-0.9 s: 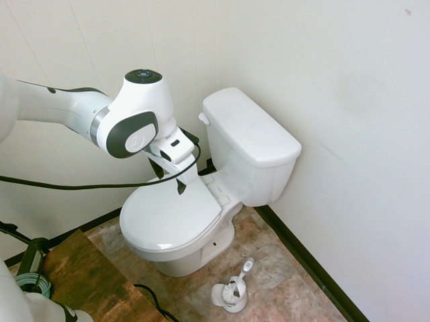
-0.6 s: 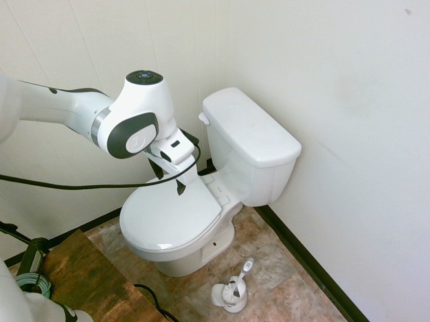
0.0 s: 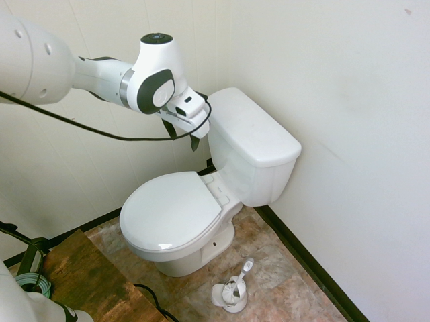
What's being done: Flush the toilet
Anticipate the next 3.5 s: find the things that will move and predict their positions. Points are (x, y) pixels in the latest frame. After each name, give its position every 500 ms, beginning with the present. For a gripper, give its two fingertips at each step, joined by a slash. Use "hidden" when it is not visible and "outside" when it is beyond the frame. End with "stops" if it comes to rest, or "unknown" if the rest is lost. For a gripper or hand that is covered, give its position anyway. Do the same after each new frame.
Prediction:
robot gripper: (174, 140)/(193, 152) (184, 119)/(202, 129) (187, 117)/(205, 125) (193, 116)/(204, 120) (200, 115)/(203, 116) (201, 118)/(204, 119) stops

